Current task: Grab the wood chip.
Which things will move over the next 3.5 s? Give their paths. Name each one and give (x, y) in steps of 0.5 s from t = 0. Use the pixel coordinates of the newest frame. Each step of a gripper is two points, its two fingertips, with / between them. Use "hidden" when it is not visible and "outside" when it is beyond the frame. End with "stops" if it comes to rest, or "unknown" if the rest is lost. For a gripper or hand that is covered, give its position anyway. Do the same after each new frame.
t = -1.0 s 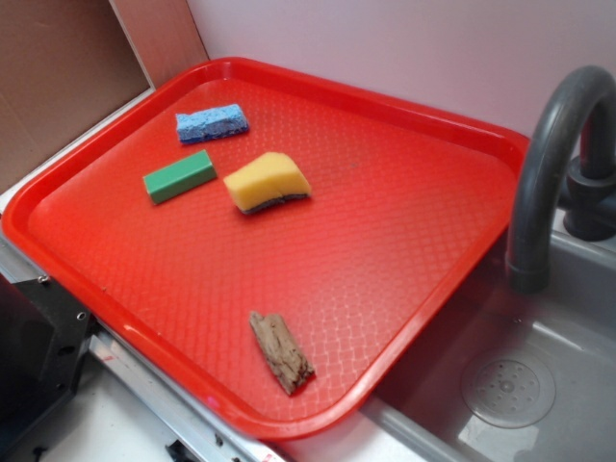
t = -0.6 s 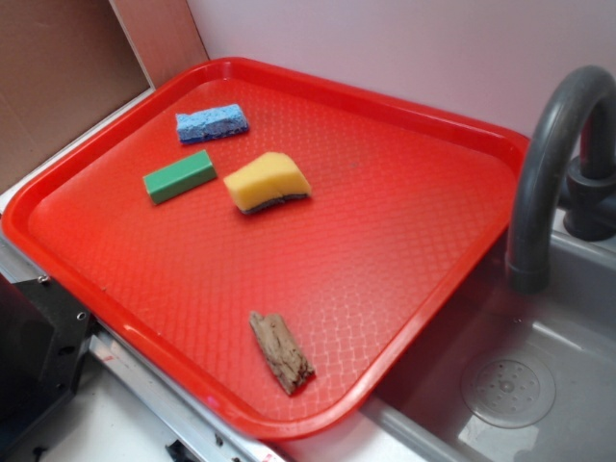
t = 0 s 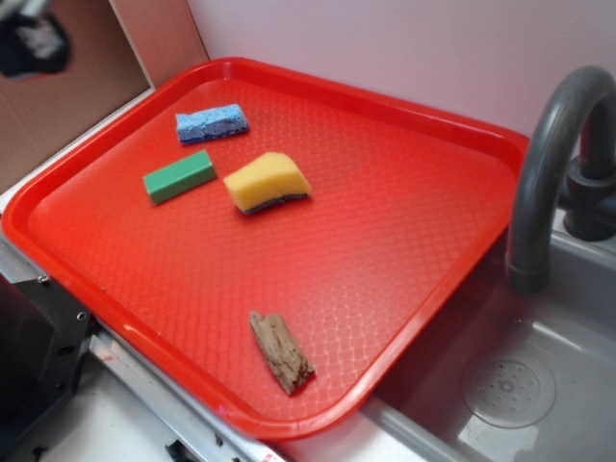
brown wood chip: (282, 352) (282, 352) (282, 352) (282, 352) (285, 353) (291, 355) (295, 356) (231, 297)
robot's right gripper: (4, 83)/(68, 71) (121, 158)/(215, 139) (221, 263)/(318, 251) (255, 339)/(352, 339) (256, 375)/(351, 377) (278, 383)/(348, 380) (282, 382)/(340, 379) (220, 281)/(273, 281)

